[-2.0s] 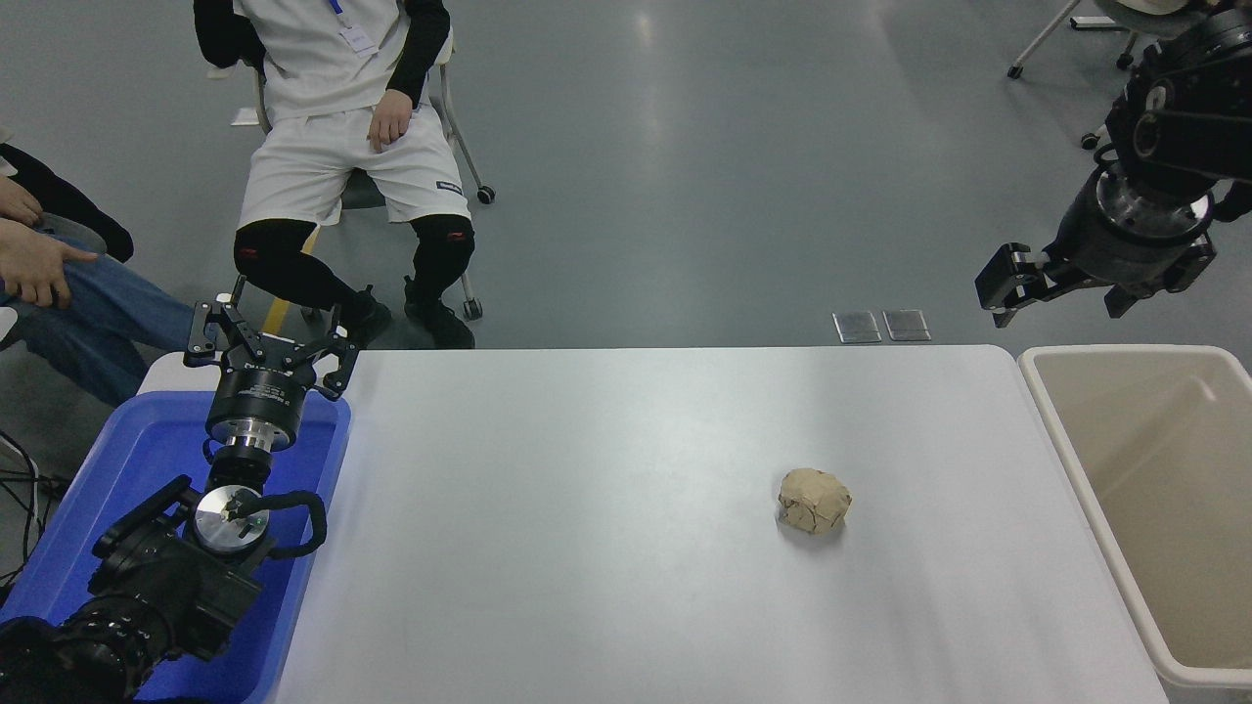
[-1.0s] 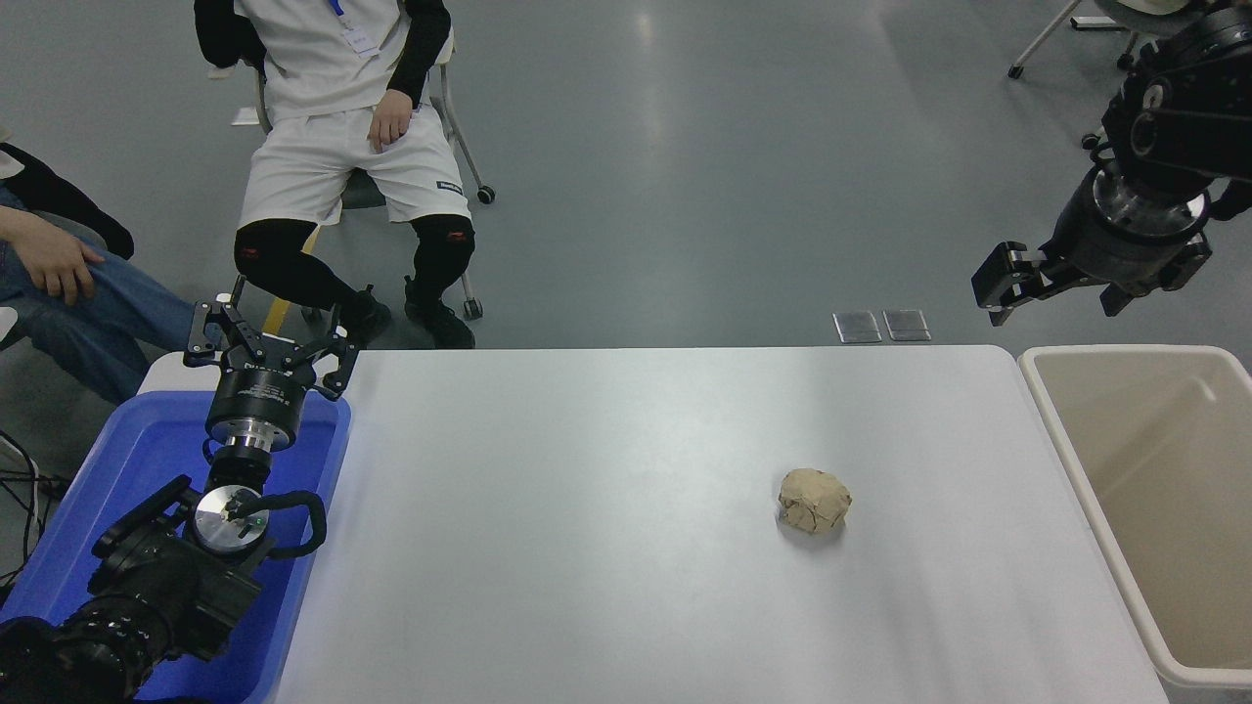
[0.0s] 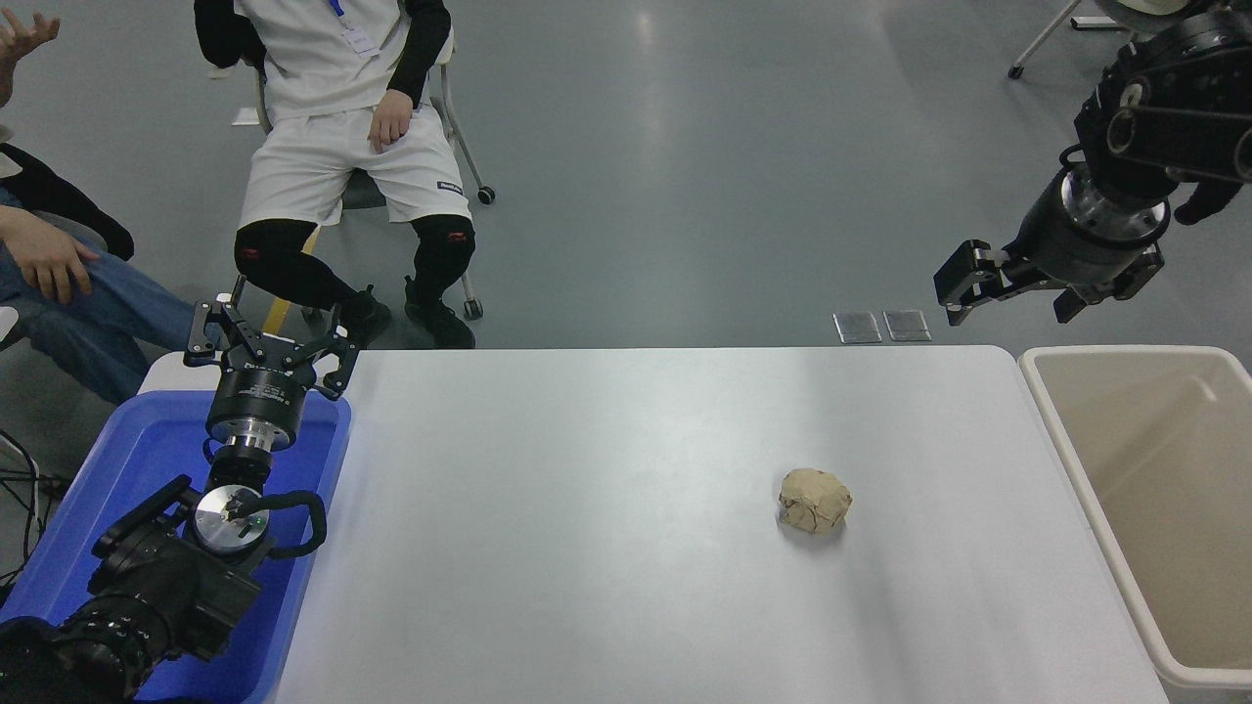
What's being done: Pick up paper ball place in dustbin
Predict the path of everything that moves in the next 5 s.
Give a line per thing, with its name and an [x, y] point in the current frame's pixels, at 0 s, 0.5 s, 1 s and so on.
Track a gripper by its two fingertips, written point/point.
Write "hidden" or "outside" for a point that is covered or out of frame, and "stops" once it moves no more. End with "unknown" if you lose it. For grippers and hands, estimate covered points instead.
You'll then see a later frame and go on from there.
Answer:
robot's right gripper: [961, 314]/[1061, 311] [891, 372]/[981, 372] [845, 428]/[928, 427] [819, 435]/[897, 435] [788, 457]/[862, 453] [775, 478]/[846, 469] [769, 481]/[839, 473] [774, 474]/[843, 465] [779, 483]/[848, 470] [783, 499]/[850, 485] [801, 504]/[824, 500]

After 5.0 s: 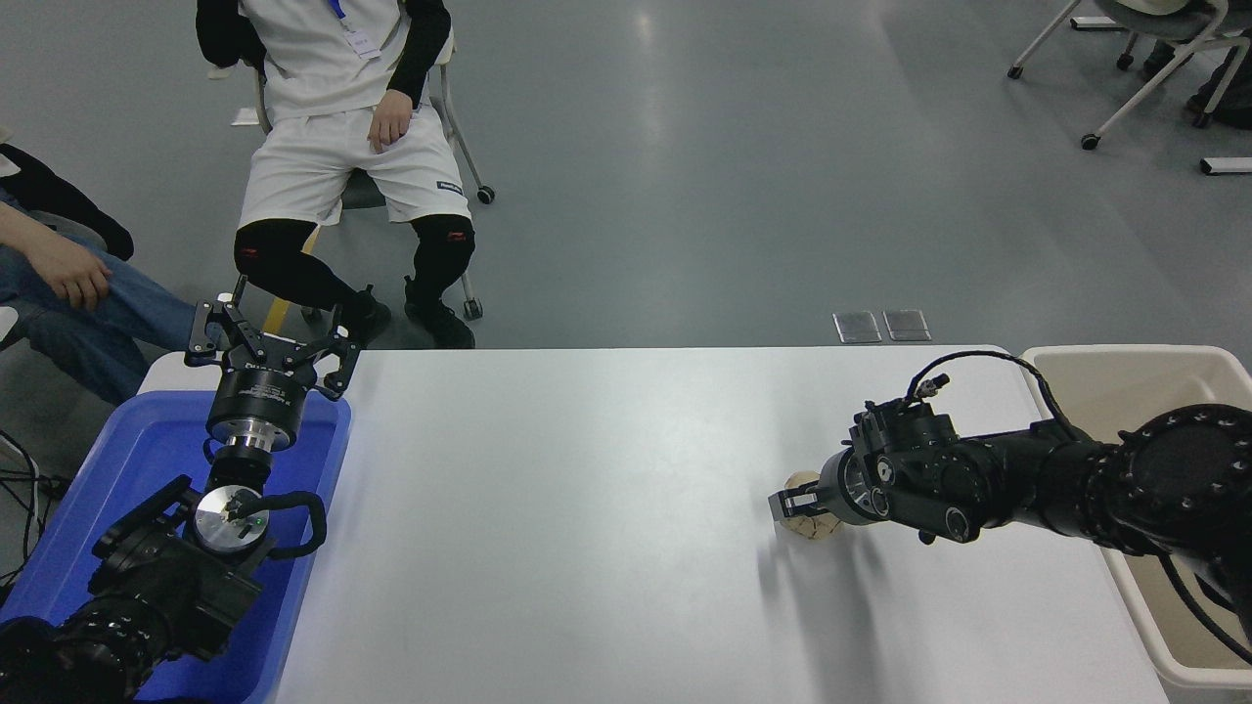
crumpled brown paper ball: [812, 505] [812, 532] [833, 524] [881, 469] [927, 355] [975, 269] [1033, 246] [1162, 266] hidden [1248, 460] [1236, 459]
robot's right gripper: [802, 504]/[823, 500] [811, 530]/[811, 530] [831, 514]/[831, 514] [874, 462]/[874, 462] [914, 356]/[914, 356] [949, 243]/[949, 243] [1037, 227]/[1037, 227] [1232, 274]/[1232, 274] outside outside outside

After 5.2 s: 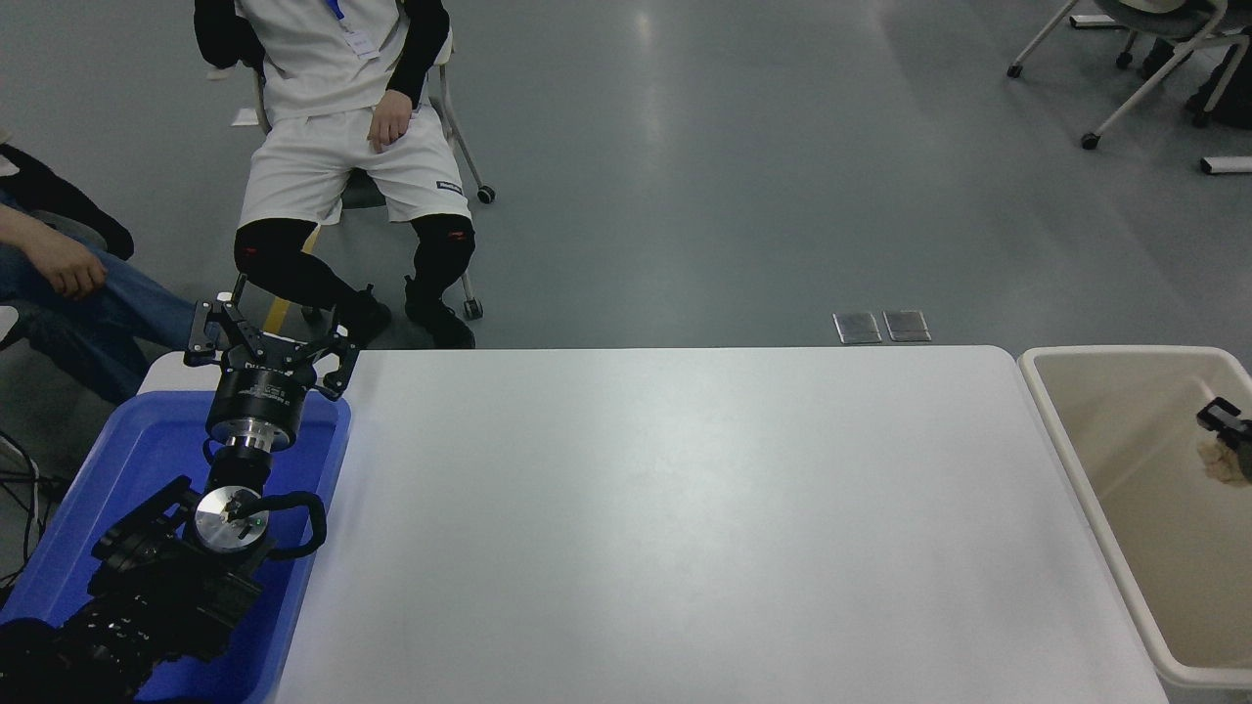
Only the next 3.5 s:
crumpled brown paper ball: [1227, 458] [1229, 467] [1206, 496] [1168, 528] hidden hidden hidden hidden
robot's right gripper: [1248, 449]/[1248, 449] outside outside outside outside [1239, 383]/outside [1178, 332]/[1162, 409] [1102, 270]/[1057, 337]

